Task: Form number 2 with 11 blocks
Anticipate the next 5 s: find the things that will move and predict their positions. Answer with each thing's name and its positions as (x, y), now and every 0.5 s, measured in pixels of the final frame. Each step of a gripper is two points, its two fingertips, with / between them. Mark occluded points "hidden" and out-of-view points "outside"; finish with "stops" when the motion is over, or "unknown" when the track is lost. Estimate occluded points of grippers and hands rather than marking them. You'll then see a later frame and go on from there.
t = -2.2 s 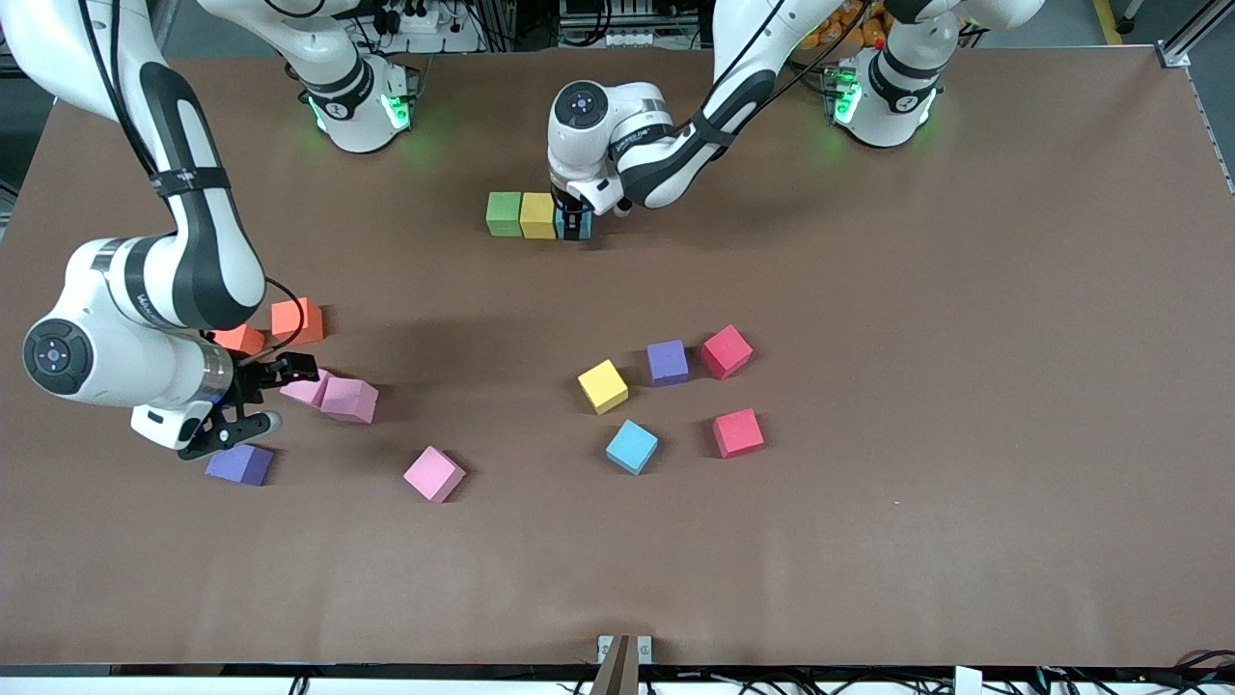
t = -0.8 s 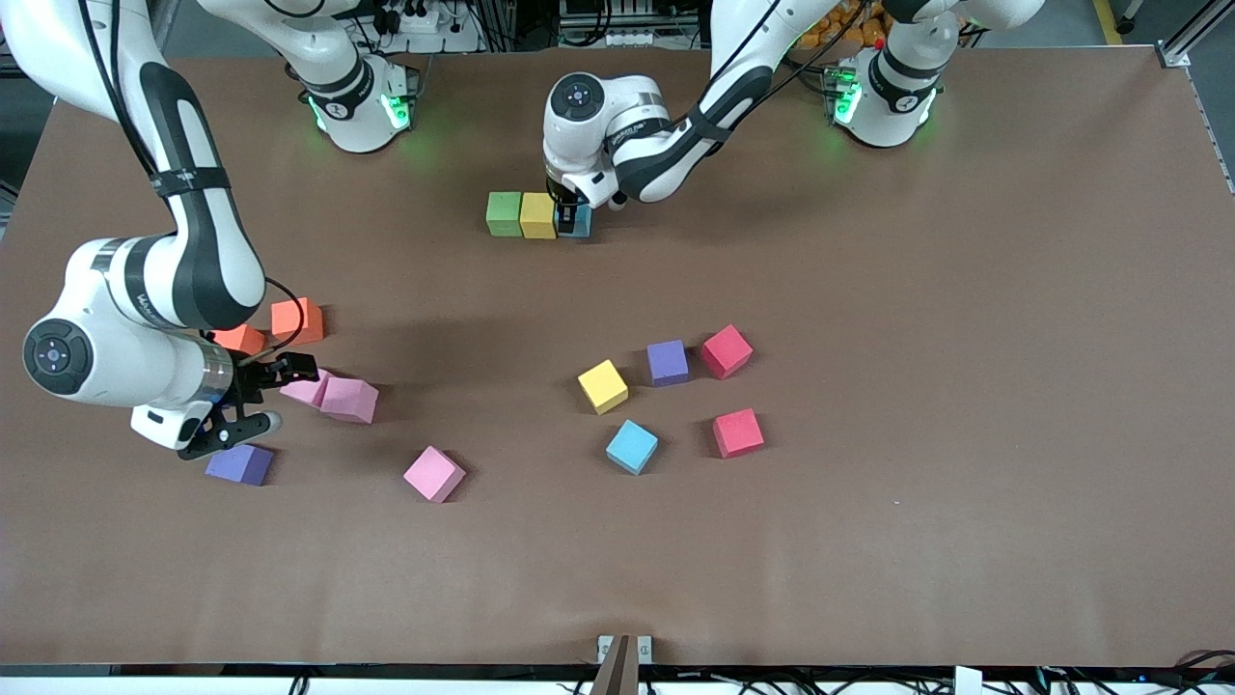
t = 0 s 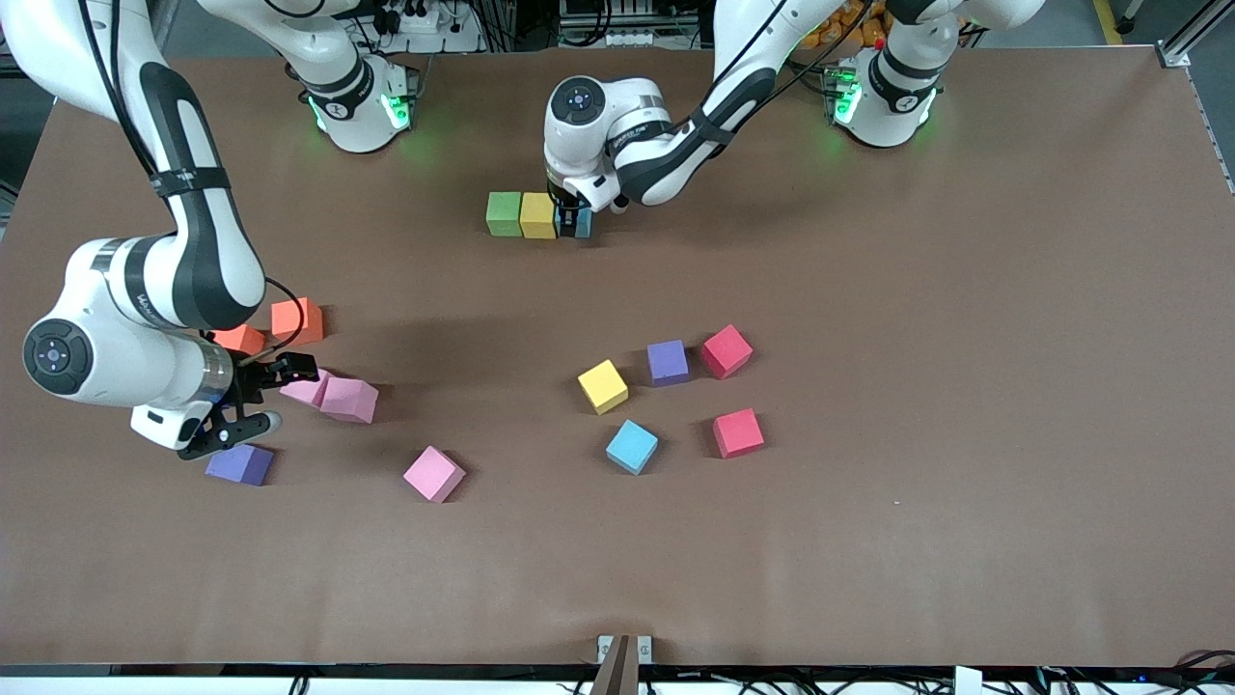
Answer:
robot's left gripper: (565, 229)/(566, 194) (567, 233)/(567, 198) (563, 226)/(564, 190) (562, 224)/(563, 188) (563, 225)/(563, 190) (561, 227)/(561, 191) (559, 231)/(559, 195) (565, 247)/(563, 209) (621, 326)/(613, 282) (699, 384)/(689, 338) (693, 401)/(688, 357)
robot's right gripper: (263, 396)/(315, 376) (262, 396)/(314, 376) (262, 396)/(314, 376) (262, 396)/(314, 376) (262, 396)/(314, 376) (262, 396)/(314, 376) (262, 396)/(314, 376) (262, 396)/(314, 376) (263, 396)/(315, 376) (256, 400)/(309, 380) (226, 410)/(281, 392)

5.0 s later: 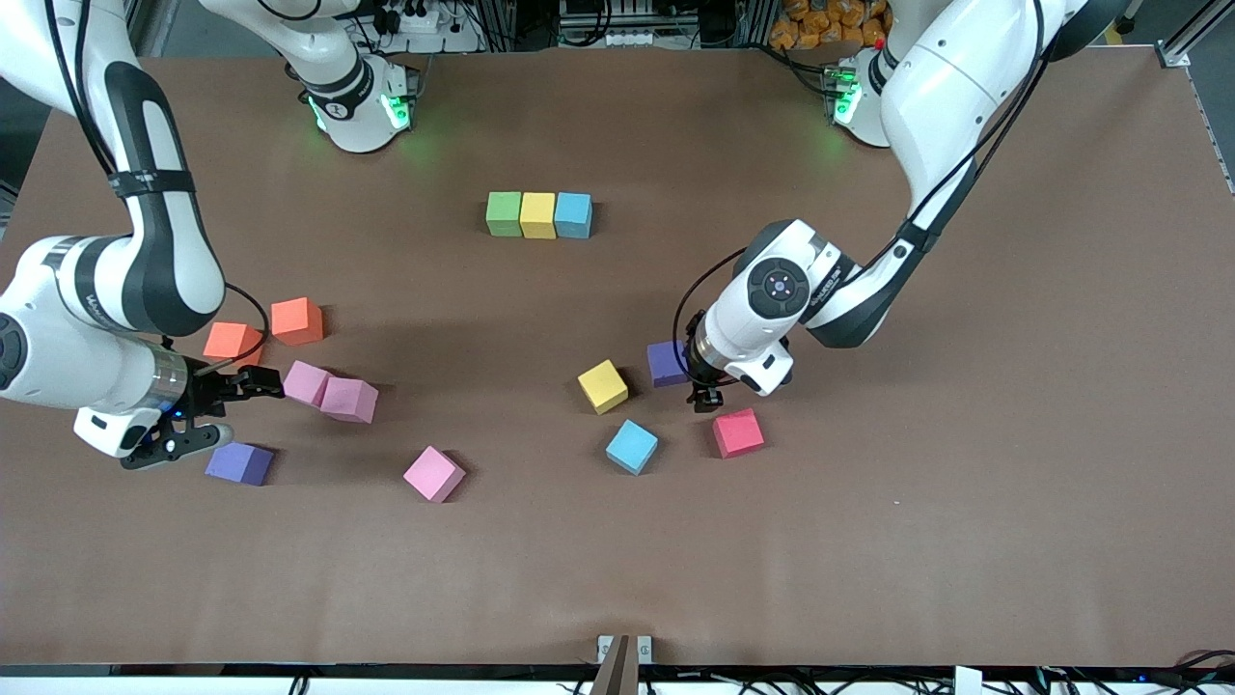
purple block: (668, 363) (668, 363) (666, 353) (665, 349) (653, 347) (586, 303) (532, 244) (547, 248) (573, 249) (584, 253) (581, 259)
robot's left gripper: (693, 401)/(687, 357) (672, 388)/(667, 347) (663, 373)/(659, 333) (663, 369)/(660, 339) (652, 368)/(656, 340) (572, 303)/(594, 287) (511, 232)/(540, 228) (533, 242)/(563, 241) (561, 239)/(591, 239) (573, 245)/(601, 244) (568, 250)/(596, 248)

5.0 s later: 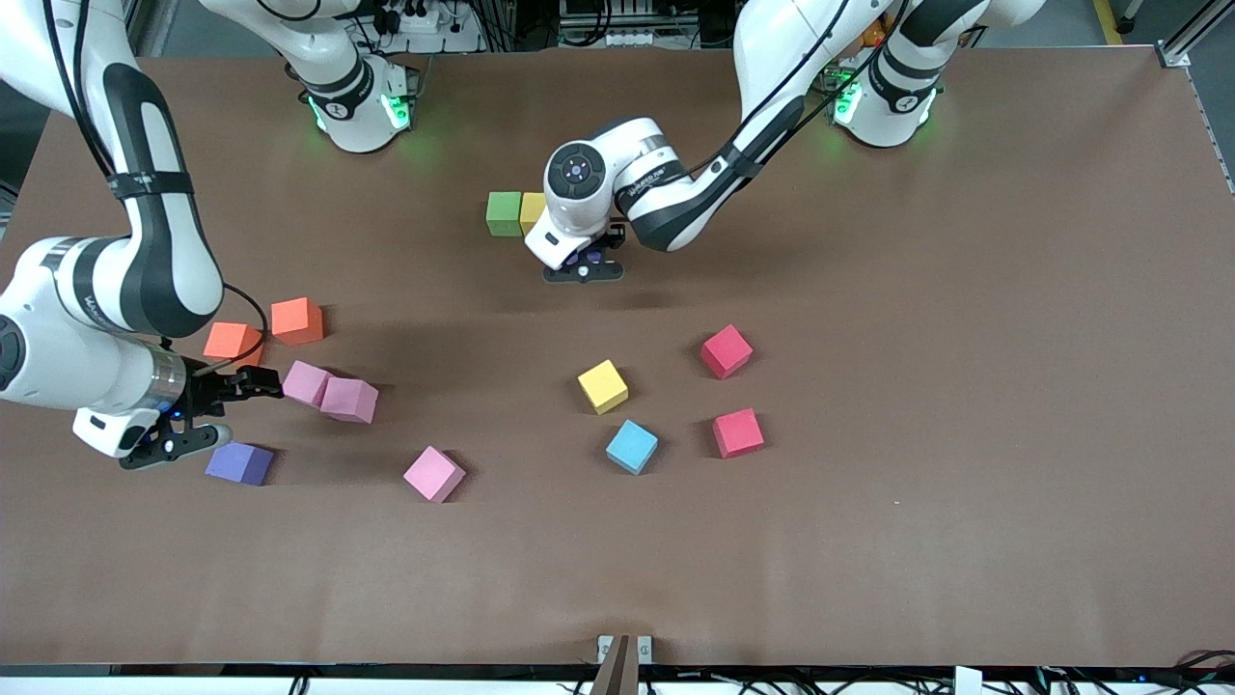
robot's left gripper: (568, 250)/(596, 249) (569, 257)/(597, 255) (556, 251)/(584, 249) (556, 249)/(584, 247) (557, 248)/(584, 246) (557, 248)/(584, 246) (556, 248)/(588, 246) (550, 249)/(591, 245) (543, 253)/(585, 249) (544, 269)/(587, 264) (553, 287)/(596, 280)

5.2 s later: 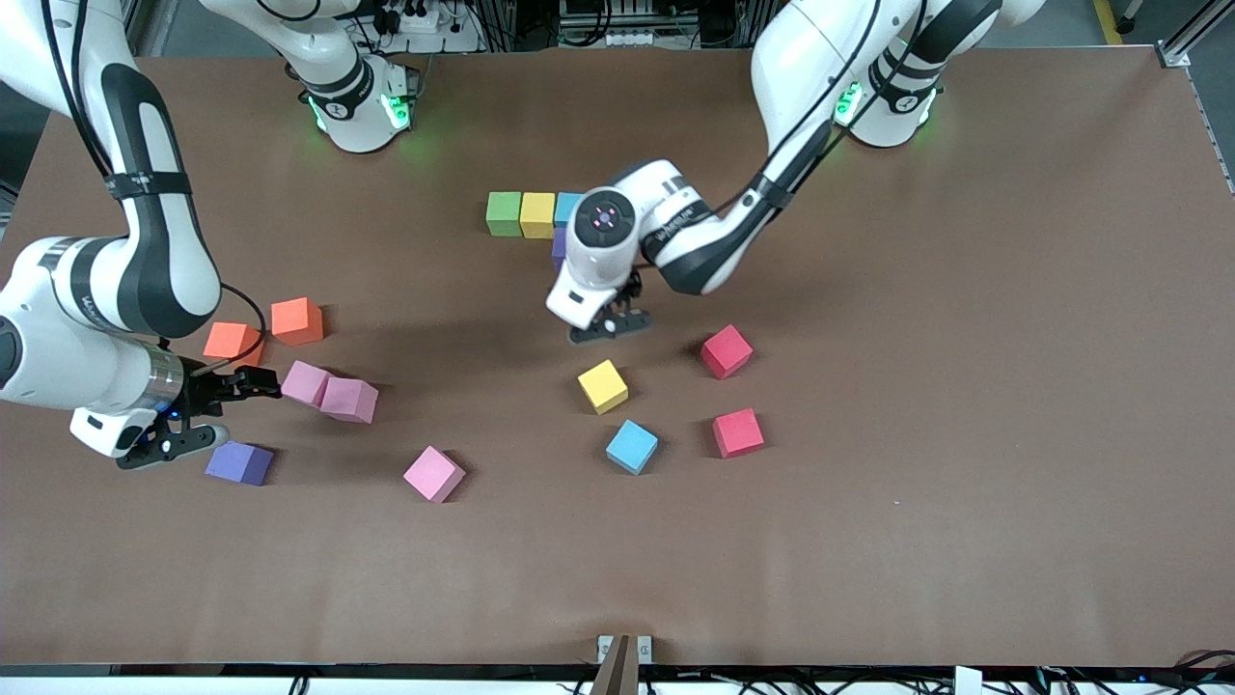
yellow block: (602, 386) (602, 386) (602, 386) (602, 386) (603, 386) (594, 377) (574, 355) (566, 317) (562, 309) stops
robot's left gripper: (570, 311)/(614, 302) (601, 371)/(647, 360) (589, 399)/(633, 387) (580, 392)/(620, 378) (589, 398)/(623, 385) (589, 398)/(617, 388) (553, 361)/(581, 354) (544, 324)/(573, 324) (547, 313)/(576, 316) stops
robot's right gripper: (223, 409)/(277, 392) (223, 410)/(277, 393) (246, 412)/(299, 407) (291, 410)/(341, 411) (305, 405)/(353, 409) (316, 404)/(363, 407) (326, 402)/(374, 405) (325, 402)/(372, 404) (329, 405)/(358, 405) (308, 410)/(336, 414) (310, 409)/(335, 419)

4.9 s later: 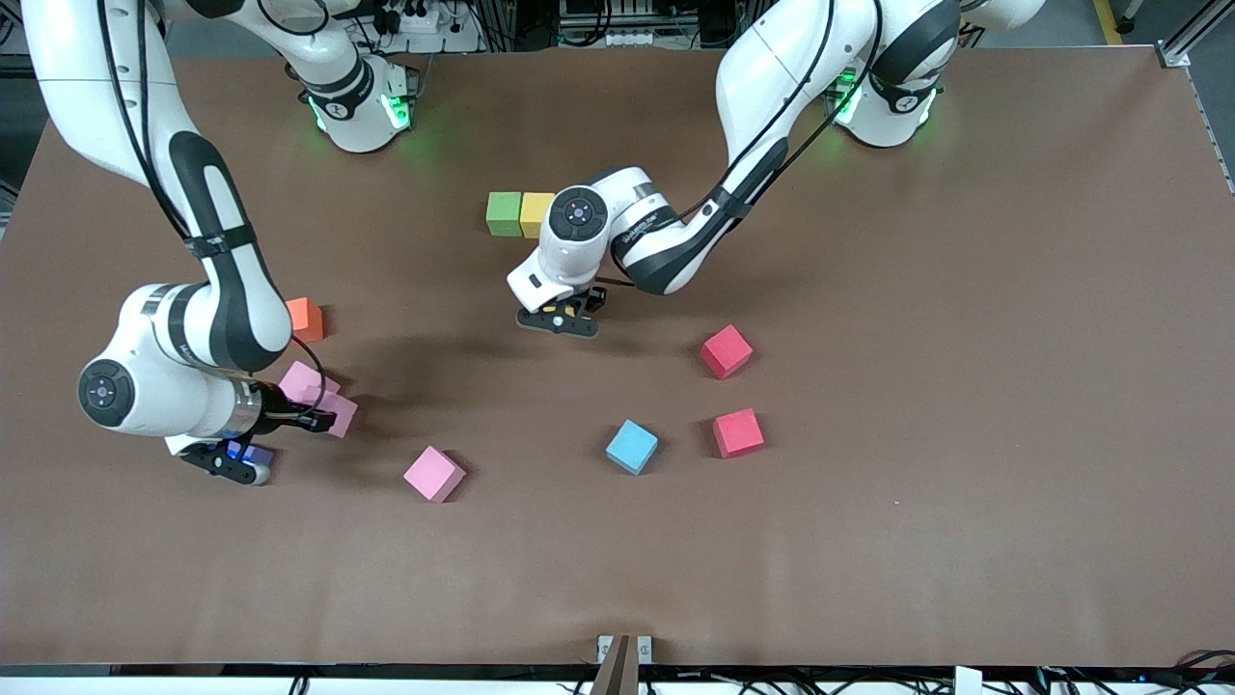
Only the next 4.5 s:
pink block: (330, 413) (340, 413) (340, 413) (342, 413) (342, 413) (342, 413) (348, 413) (360, 408) (386, 394) (424, 359)
robot's left gripper: (543, 306)/(572, 311) (544, 302)/(572, 307) (547, 297)/(576, 302) (546, 295)/(575, 299) (547, 294)/(575, 298) (540, 290)/(585, 296) (537, 294)/(586, 300) (543, 304)/(596, 308) (558, 319)/(613, 321) (615, 326)/(675, 321)
robot's right gripper: (307, 410)/(332, 418) (316, 408)/(341, 419) (317, 408)/(341, 419) (318, 408)/(343, 419) (319, 408)/(343, 419) (319, 408)/(343, 419) (325, 407)/(349, 418) (332, 406)/(357, 417) (370, 393)/(395, 406) (401, 359)/(425, 372)

